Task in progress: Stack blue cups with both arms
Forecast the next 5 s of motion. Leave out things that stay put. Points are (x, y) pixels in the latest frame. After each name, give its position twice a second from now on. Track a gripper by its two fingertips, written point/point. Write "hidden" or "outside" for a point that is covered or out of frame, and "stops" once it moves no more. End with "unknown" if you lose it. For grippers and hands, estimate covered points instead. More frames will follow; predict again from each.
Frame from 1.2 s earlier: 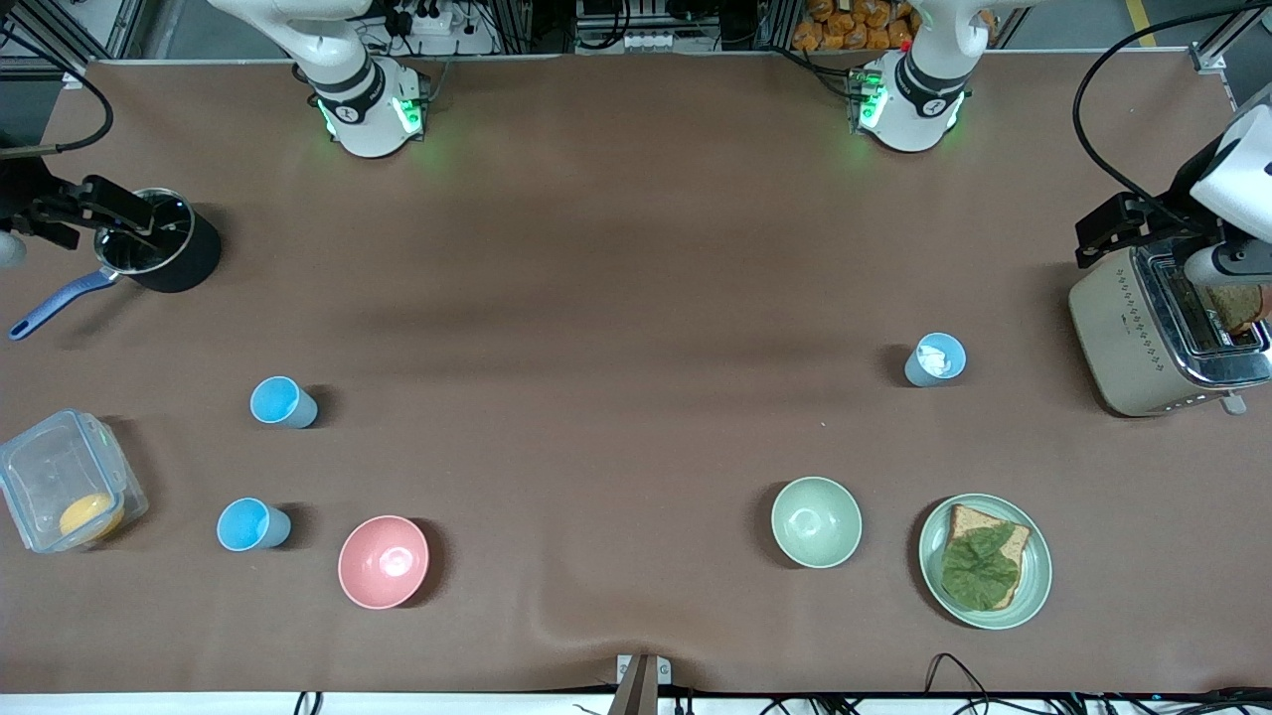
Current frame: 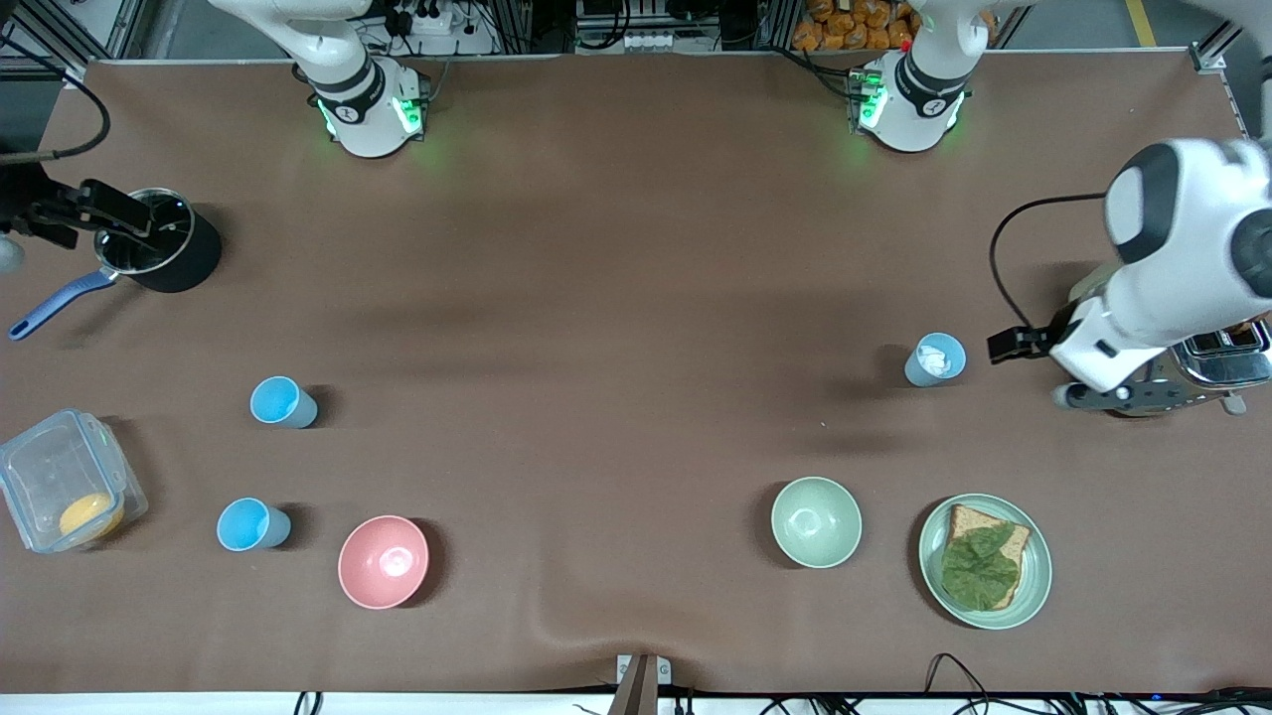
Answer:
blue cup: (284, 403) (284, 403) (288, 405) (291, 407) (292, 409) (294, 406) (298, 402) (293, 397) (389, 365) (533, 329) (619, 305)
pale blue cup with white contents: (934, 360) (934, 360) (934, 360) (873, 357) (727, 331) (651, 317) (629, 318) stops
robot's left gripper: (996, 359)/(1061, 357) (944, 356)/(1000, 356) (941, 359)/(984, 360) (896, 362)/(899, 362) (740, 329)/(742, 329) (643, 315)/(645, 315) (627, 328)/(660, 319) (750, 326)/(814, 305) (926, 335)/(1002, 322) (1035, 297)/(1120, 289) (1065, 271)/(1151, 262)
robot's right gripper: (81, 242)/(158, 241) (151, 313)/(215, 316) (196, 361)/(249, 375) (217, 384)/(269, 395) (194, 386)/(249, 395) (228, 390)/(281, 396) (270, 396)/(286, 399) (264, 398)/(267, 399) (362, 369)/(365, 369) (532, 317)/(535, 318) (604, 290)/(606, 292)

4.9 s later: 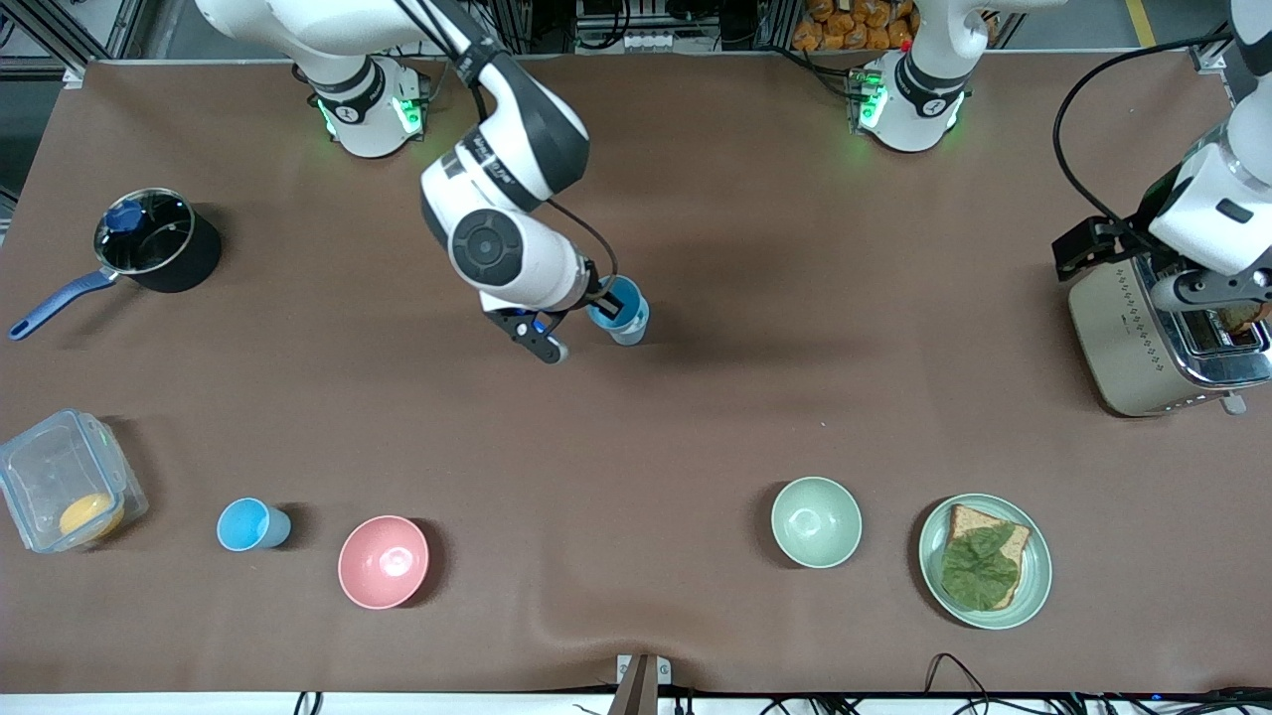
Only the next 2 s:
robot's right gripper: (599, 291)/(602, 293) (612, 285)/(615, 287) (615, 284)/(618, 286) (604, 273)/(627, 290) (441, 299)/(499, 322)

